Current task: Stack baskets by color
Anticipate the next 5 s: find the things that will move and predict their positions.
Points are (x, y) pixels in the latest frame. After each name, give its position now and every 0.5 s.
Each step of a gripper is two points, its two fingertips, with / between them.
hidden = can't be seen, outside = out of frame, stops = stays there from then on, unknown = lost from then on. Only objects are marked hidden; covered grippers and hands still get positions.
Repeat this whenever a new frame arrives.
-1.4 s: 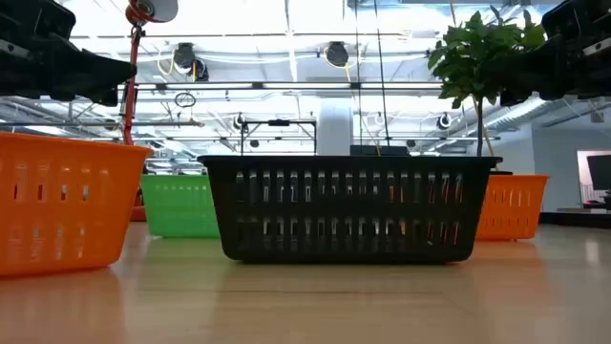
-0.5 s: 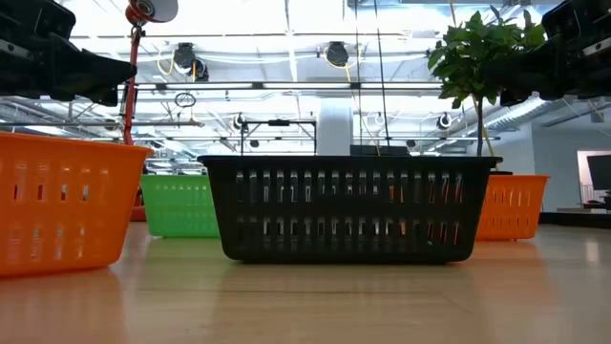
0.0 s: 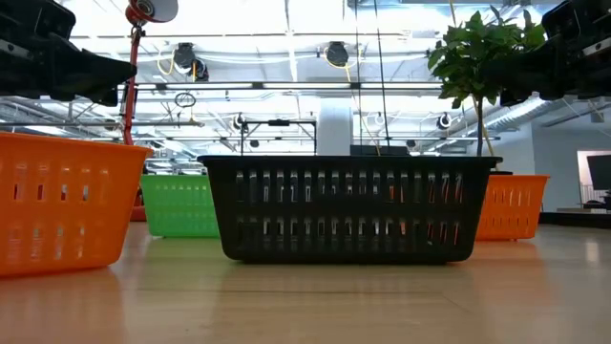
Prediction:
robot's left gripper: (134, 71)/(131, 69) (134, 71)/(131, 69) (134, 71)/(131, 69) (134, 71)/(131, 69) (134, 71)/(131, 69) (134, 70)/(131, 68) (135, 68)/(131, 66) (135, 61)/(132, 59) (136, 58)/(133, 55) (138, 6)/(138, 5) outside
robot's right gripper: (482, 69)/(482, 69) (482, 69)/(482, 69) (482, 69)/(482, 69) (482, 69)/(482, 69) (482, 69)/(482, 69) (483, 32)/(483, 32) outside outside outside outside outside

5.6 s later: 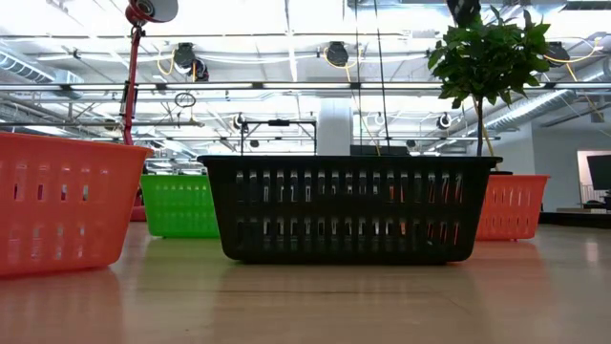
small orange basket: hidden hidden hidden hidden hidden hidden hidden hidden hidden (426, 146) (416, 86)
robot's left gripper: outside (250, 10)/(250, 9) (252, 15)/(251, 14) (252, 16)/(252, 14) (260, 3)/(260, 2) stops
robot's right gripper: outside outside (404, 49)/(404, 49) (418, 128)/(418, 128) (425, 144)/(430, 145) (425, 163)/(432, 164) (426, 182)/(432, 181) (432, 193)/(435, 190) (438, 178)/(438, 178) (432, 121)/(432, 121) (427, 41)/(427, 41)

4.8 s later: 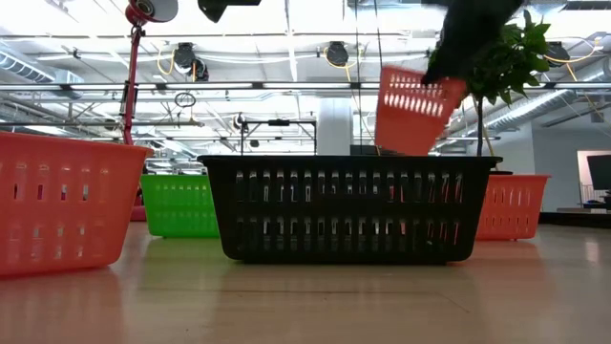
small orange basket: (417, 111) (414, 50) (442, 39) (458, 32) (463, 40) (467, 69) (471, 109) (472, 139) (469, 146) (473, 148) (475, 144)
robot's right gripper: (423, 76)/(423, 76) (434, 2)/(434, 2) outside outside outside (495, 3)/(495, 3) (495, 75)/(494, 75) (489, 115)/(488, 115) (484, 117)/(484, 117) (485, 117)/(481, 116) (480, 132)/(470, 128)

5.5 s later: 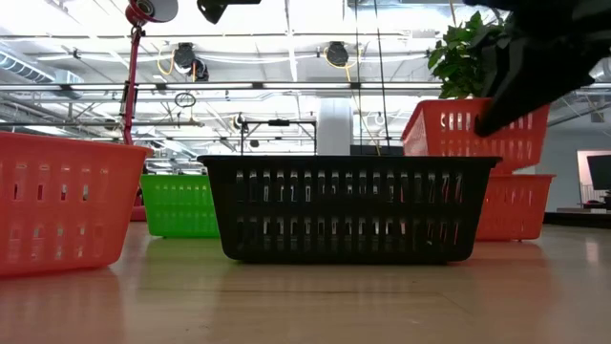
small orange basket: (476, 138) (468, 140) (474, 159) (479, 192) (480, 199) stops
robot's left gripper: (262, 0)/outside (262, 0)/outside (262, 0)/outside (262, 0)/outside (262, 0)/outside outside (279, 12)/(279, 11) (283, 37)/(283, 36) (255, 112)/(257, 111) (244, 162)/(259, 159) (231, 178)/(248, 177)
robot's right gripper: (476, 124)/(473, 123) (475, 136)/(474, 136) (478, 141)/(474, 141) (481, 147)/(466, 145) (566, 115)/(541, 125) (566, 175)/(565, 175) (565, 183)/(565, 183) (574, 151)/(574, 151) (576, 87)/(576, 87) (579, 91)/(579, 91) (555, 93)/(555, 93)

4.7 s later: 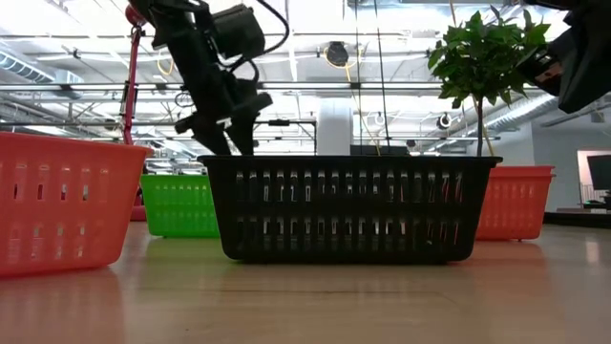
small green basket: hidden hidden hidden hidden (224, 189) (226, 134) (236, 66) (218, 46) (206, 83) (196, 119) (199, 133)
robot's left gripper: (234, 167)/(252, 165) (232, 184)/(250, 184) (231, 194)/(244, 195) (236, 195)/(237, 195) (229, 171)/(229, 172) (229, 105)/(229, 105) (226, 19)/(226, 19) outside (174, 21)/(174, 21) (178, 80)/(178, 80) (186, 102)/(186, 102)
robot's right gripper: (571, 94)/(571, 94) (555, 93)/(555, 93) (555, 93)/(555, 93) (555, 93)/(555, 93) (555, 93)/(555, 93) (543, 93)/(543, 93) (541, 91)/(541, 91) (523, 83)/(523, 83) stops

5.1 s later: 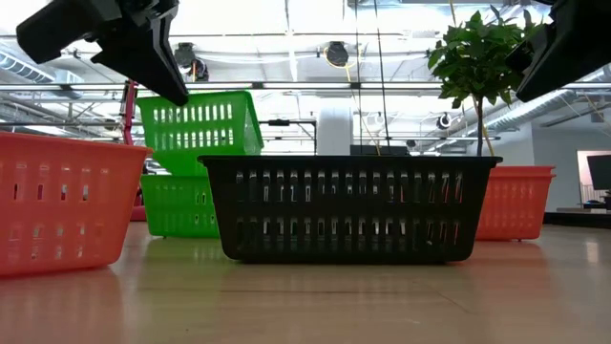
small green basket: (200, 135) (203, 141) (202, 161) (201, 180) (200, 200) stops
robot's left gripper: (187, 103)/(187, 104) (192, 111)/(191, 112) (195, 122)/(194, 123) (188, 158)/(186, 160) (182, 159)/(174, 165) (199, 166)/(190, 171) (217, 172)/(204, 178) (219, 174)/(207, 177) (212, 174)/(201, 176) (215, 142)/(207, 142) (231, 105)/(227, 105)
robot's right gripper: (524, 85)/(524, 85) (524, 85)/(524, 85) (524, 85)/(524, 85) (524, 85)/(524, 85) (524, 83)/(524, 83) (529, 81)/(529, 81) (542, 73)/(542, 73) (540, 68)/(540, 68) (540, 68)/(540, 68) (539, 66)/(539, 66) (455, 64)/(455, 64)

